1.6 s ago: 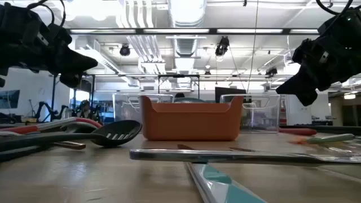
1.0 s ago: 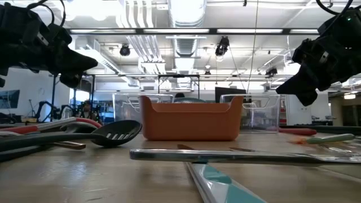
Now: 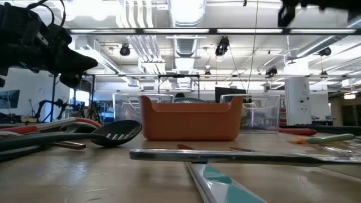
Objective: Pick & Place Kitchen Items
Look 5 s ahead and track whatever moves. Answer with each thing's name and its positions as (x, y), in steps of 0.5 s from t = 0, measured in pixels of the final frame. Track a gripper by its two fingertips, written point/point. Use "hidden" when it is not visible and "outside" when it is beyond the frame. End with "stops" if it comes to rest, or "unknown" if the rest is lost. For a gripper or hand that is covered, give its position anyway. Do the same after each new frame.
green-handled knife: (345, 137) (345, 137) (345, 137) (345, 137) (345, 137) (345, 137) (348, 138) (345, 133) (317, 74) (245, 53) (204, 66)
robot's right gripper: outside outside (333, 21)/(333, 22) (350, 46)/(342, 51) outside/(336, 94) outside/(346, 128) outside/(349, 151) outside/(358, 140) (323, 80)/(320, 81) (238, 57)/(236, 58) (196, 69)/(195, 70)

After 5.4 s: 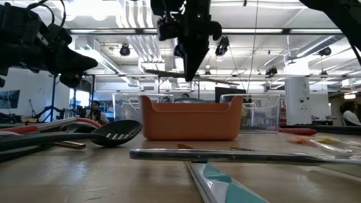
green-handled knife: (192, 77) (195, 86) (193, 91) (195, 105) (197, 111) (197, 113) stops
robot's right gripper: (190, 82)/(189, 82) (197, 91)/(196, 91) (190, 97)/(189, 97) (192, 118)/(191, 118) (193, 120)/(192, 120) (193, 119)/(191, 119) (179, 103)/(178, 104) (174, 70)/(175, 73) (194, 38)/(195, 41) (229, 12)/(232, 14) (280, 45)/(287, 46)

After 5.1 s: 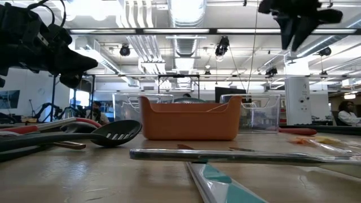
red spatula: (290, 131) (290, 131) (290, 131) (290, 131) (290, 131) (290, 131) (293, 128) (296, 120) (286, 101) (264, 78) (252, 67)
clear plastic bin: (250, 113) (250, 113) (250, 113) (250, 113) (250, 113) (251, 113) (254, 112) (259, 110) (259, 113) stops
robot's right gripper: (284, 52)/(293, 53) (298, 90)/(315, 90) (295, 113)/(310, 112) (298, 128)/(313, 128) (300, 140)/(313, 139) (303, 139)/(308, 138) (312, 133)/(318, 133) (307, 122)/(313, 122) (298, 108)/(303, 109) (268, 65)/(272, 66) (263, 70)/(267, 70)

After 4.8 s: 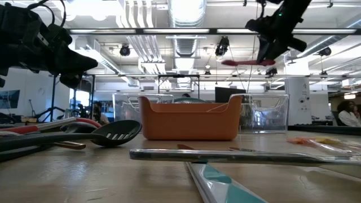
red spatula: (249, 63) (256, 74) (264, 86) (262, 96) (258, 106) (256, 110) stops
clear plastic bin: (259, 113) (259, 113) (259, 113) (257, 113) (253, 113) stops
robot's left gripper: (97, 73)/(96, 71) (97, 73)/(96, 71) (97, 73)/(96, 71) (97, 73)/(96, 71) (97, 72)/(96, 71) (97, 73)/(96, 71) (97, 73)/(96, 71) (97, 73)/(96, 71) (97, 73)/(96, 71) (99, 63)/(98, 61) (101, 45)/(100, 42)
robot's right gripper: (258, 65)/(262, 66) (272, 72)/(275, 73) (278, 80)/(281, 81) (269, 95)/(272, 95) (265, 106)/(268, 106) (260, 100)/(270, 101) (259, 70)/(270, 74) (263, 44)/(273, 51) (266, 30)/(276, 38) outside outside

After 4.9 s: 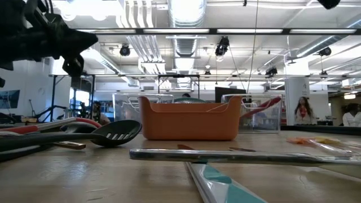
robot's left gripper: (101, 48)/(100, 46) (99, 28)/(99, 27) (79, 15)/(79, 14) (69, 10)/(69, 10) outside outside outside outside outside outside outside

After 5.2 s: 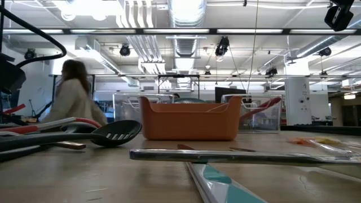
pink spatula with clear handle: hidden hidden hidden hidden hidden (110, 64) (150, 78) (155, 95) hidden hidden hidden
robot's left gripper: outside outside outside outside (35, 49)/(35, 47) (131, 48)/(131, 48) (147, 69)/(148, 68) (151, 96)/(151, 96) (153, 108)/(154, 107) (151, 114)/(154, 113) (152, 104)/(156, 102)

